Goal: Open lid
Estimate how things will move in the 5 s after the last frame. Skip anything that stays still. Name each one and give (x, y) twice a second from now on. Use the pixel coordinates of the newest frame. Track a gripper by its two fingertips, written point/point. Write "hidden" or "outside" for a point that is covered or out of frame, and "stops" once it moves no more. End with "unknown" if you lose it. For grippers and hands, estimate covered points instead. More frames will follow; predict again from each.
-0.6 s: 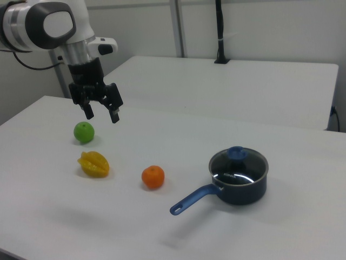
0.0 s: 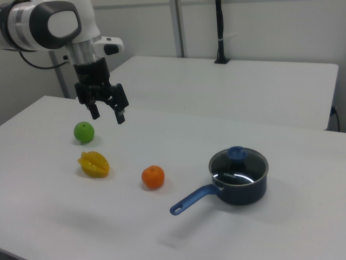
glass lid with blue knob: (238, 166) (238, 166) (238, 166) (238, 166) (238, 166) (238, 166) (238, 166) (237, 160) (235, 154) (213, 149) (172, 146)
gripper: (124, 122)/(101, 118) (158, 123)/(134, 117) (210, 138)/(187, 129) (245, 156)/(222, 144) (250, 159)/(228, 147) (251, 158)/(229, 147) (251, 160)/(229, 149) (250, 160)/(232, 151) (250, 156)/(234, 149) (222, 128)/(207, 122) (170, 126)/(158, 122)

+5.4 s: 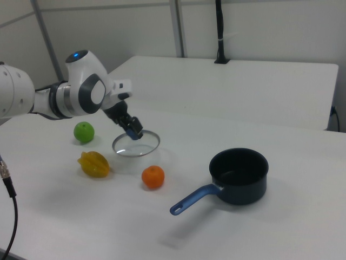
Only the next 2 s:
glass lid with blue knob: (136, 143) (135, 148) (134, 152) stops
gripper: (144, 137)/(133, 132) (139, 145)/(128, 140) (141, 146)/(129, 142) (143, 143)/(127, 138) (143, 126)/(126, 122)

